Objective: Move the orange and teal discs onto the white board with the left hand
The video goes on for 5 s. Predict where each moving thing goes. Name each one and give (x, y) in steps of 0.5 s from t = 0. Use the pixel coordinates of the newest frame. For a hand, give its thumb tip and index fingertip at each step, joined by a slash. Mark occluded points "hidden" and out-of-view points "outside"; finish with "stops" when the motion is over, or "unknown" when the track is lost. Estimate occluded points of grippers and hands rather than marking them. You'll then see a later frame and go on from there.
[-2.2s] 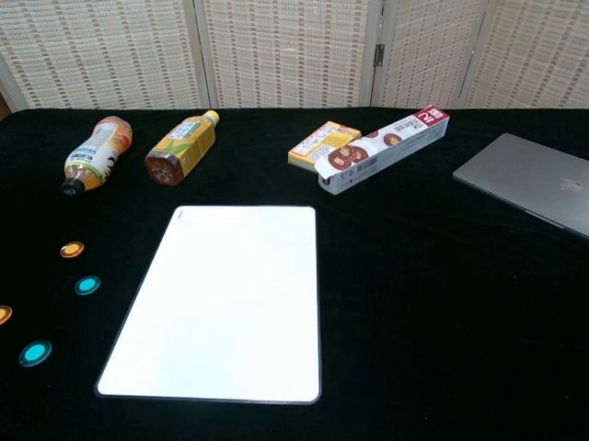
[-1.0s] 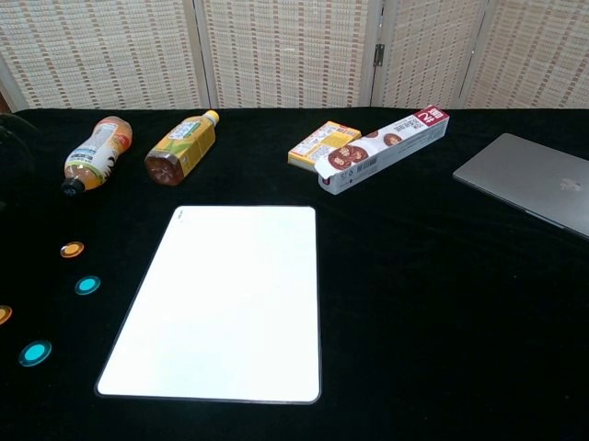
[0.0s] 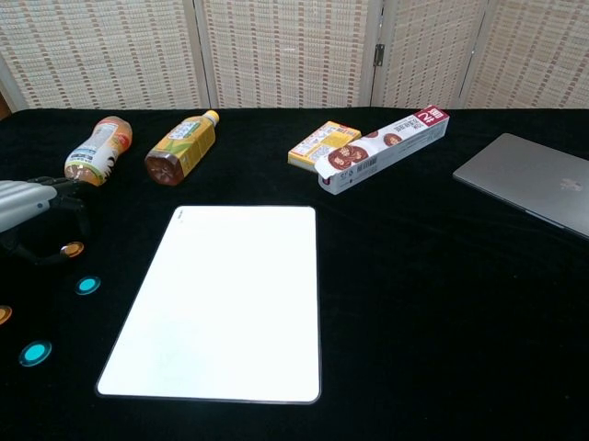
orange disc: (72, 249) (72, 249) (72, 249) (69, 249) (87, 242) (145, 232) (188, 243) (195, 246) stops
five-fingered robot hand: (68, 255)/(87, 236) (70, 260)/(87, 243) (71, 260)/(85, 243) (66, 259)/(81, 242) (82, 252)/(98, 235) (142, 243)/(158, 227) (180, 249)/(200, 230) (132, 247)/(151, 230) (56, 270)/(77, 249) (10, 304)/(29, 279) (0, 328)/(17, 304)

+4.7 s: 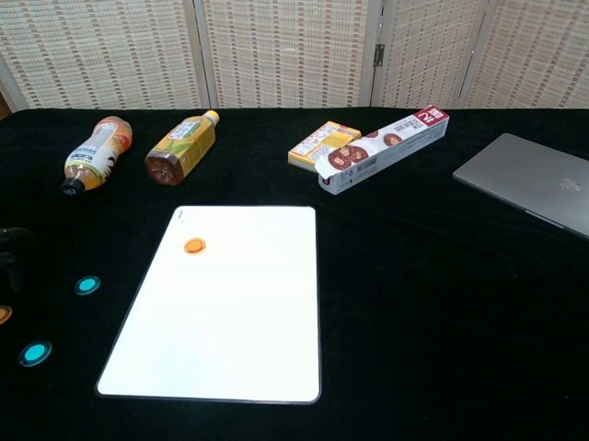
orange disc: (1, 315) (1, 315) (2, 314) (5, 311) (89, 255) (176, 239) (208, 241) (228, 244) stops
five-fingered robot hand: (0, 317)/(17, 291) (0, 329)/(16, 305) (0, 327)/(15, 303) (0, 323)/(16, 300) (83, 267)/(101, 246) (172, 250)/(189, 232) (204, 252)/(219, 234) (224, 254)/(240, 236) (204, 247)/(224, 225) (137, 248)/(159, 224) (77, 286)/(102, 261)

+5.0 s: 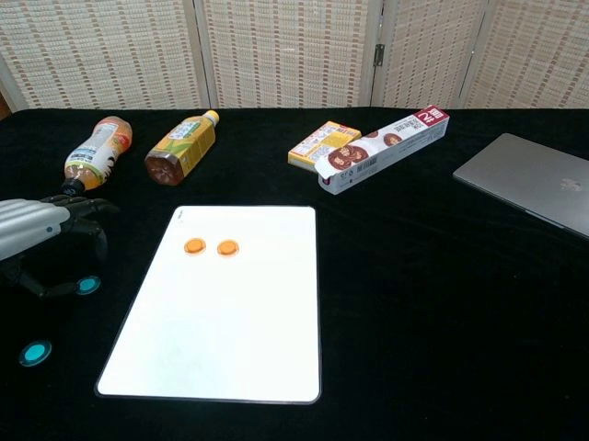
teal disc: (87, 285) (87, 285) (89, 285) (94, 282) (114, 272) (156, 279) (180, 288) (185, 292) stops
five-fingered robot hand: (77, 286)/(102, 261) (74, 298)/(96, 274) (81, 296)/(100, 277) (87, 292)/(103, 274) (106, 283)/(124, 265) (149, 290)/(167, 271) (170, 296)/(194, 271) (145, 283)/(171, 258) (71, 291)/(98, 266) (20, 338)/(52, 305) (21, 361)/(53, 331)

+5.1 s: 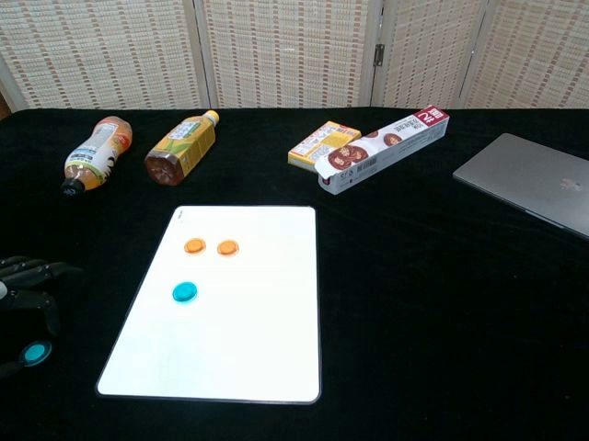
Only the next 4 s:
teal disc: (35, 353) (35, 353) (37, 352) (42, 342) (85, 298) (175, 276) (218, 282) (224, 292) (225, 295)
five-fingered robot hand: (22, 364)/(54, 334) (26, 369)/(57, 340) (28, 368)/(55, 340) (33, 356)/(55, 332) (77, 312)/(99, 288) (168, 289)/(189, 269) (211, 293)/(230, 276) (217, 299)/(241, 276) (217, 297)/(250, 266)

